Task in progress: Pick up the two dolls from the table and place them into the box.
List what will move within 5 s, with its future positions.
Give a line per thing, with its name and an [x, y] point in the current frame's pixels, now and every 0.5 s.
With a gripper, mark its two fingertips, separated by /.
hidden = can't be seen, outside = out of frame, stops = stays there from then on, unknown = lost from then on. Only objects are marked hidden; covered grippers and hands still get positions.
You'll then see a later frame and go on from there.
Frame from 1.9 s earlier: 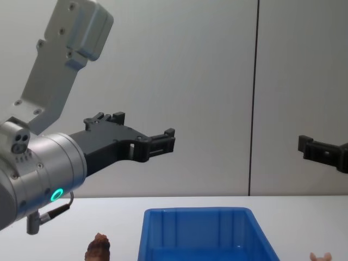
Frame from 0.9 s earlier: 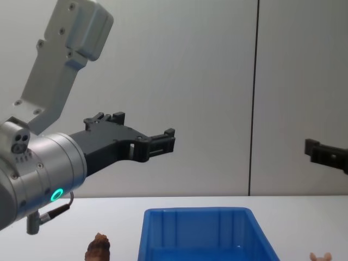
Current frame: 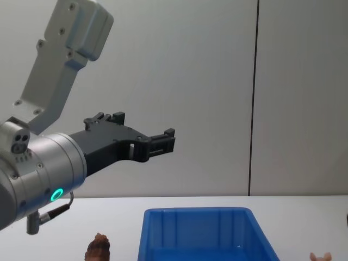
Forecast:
blue toy figure: hidden hidden hidden hidden hidden hidden [326, 190] [275, 168] [240, 185] [193, 228] [166, 251]
robot's right gripper: outside outside outside outside outside outside [323, 174]/[330, 172] [260, 158]/[266, 155] [230, 179]/[235, 177] [212, 198]/[228, 191] [209, 198]/[242, 185]

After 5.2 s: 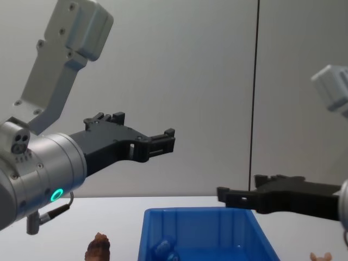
pink toy pig: [321, 260] [321, 260] [321, 260] [321, 260] [320, 260] [320, 259] [316, 249] [301, 201] [266, 206] [219, 248] hidden
robot's right gripper: [221, 198]/[256, 184] [262, 214]/[299, 200] [300, 240]/[337, 225] outside outside outside outside [304, 218]/[319, 211] [258, 184]/[271, 178] [224, 206]/[244, 196] [216, 208]/[250, 191]

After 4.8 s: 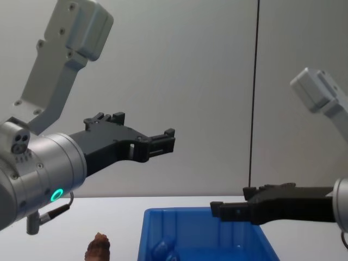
brown toy lion: [97, 254] [97, 254] [97, 254] [97, 254] [97, 254] [97, 254] [97, 254] [97, 254] [97, 254] [94, 254] [90, 233]
robot's left gripper: [121, 117]/[167, 133] [121, 117]/[167, 133] [121, 117]/[167, 133] [114, 122]/[160, 139] [83, 158]/[132, 173] [68, 208]/[119, 223] [63, 247]/[114, 260] outside outside outside [77, 249]/[93, 254]
robot's right gripper: [215, 212]/[244, 198] [235, 200]/[270, 185] [273, 203]/[308, 189] [286, 206]/[322, 192] [291, 207]/[326, 192] stops

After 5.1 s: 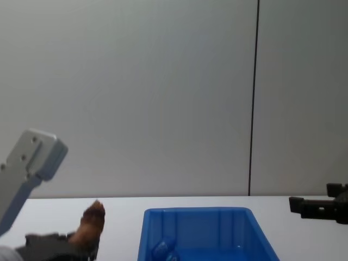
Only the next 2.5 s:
brown toy lion: [89, 228] [102, 164] [136, 138] [163, 153] [232, 257] hidden
robot's left gripper: [76, 239]/[93, 244] [90, 170]/[106, 176] [125, 147]/[140, 152] [150, 161]/[165, 167] [165, 172]/[193, 183] [159, 160]/[202, 177]

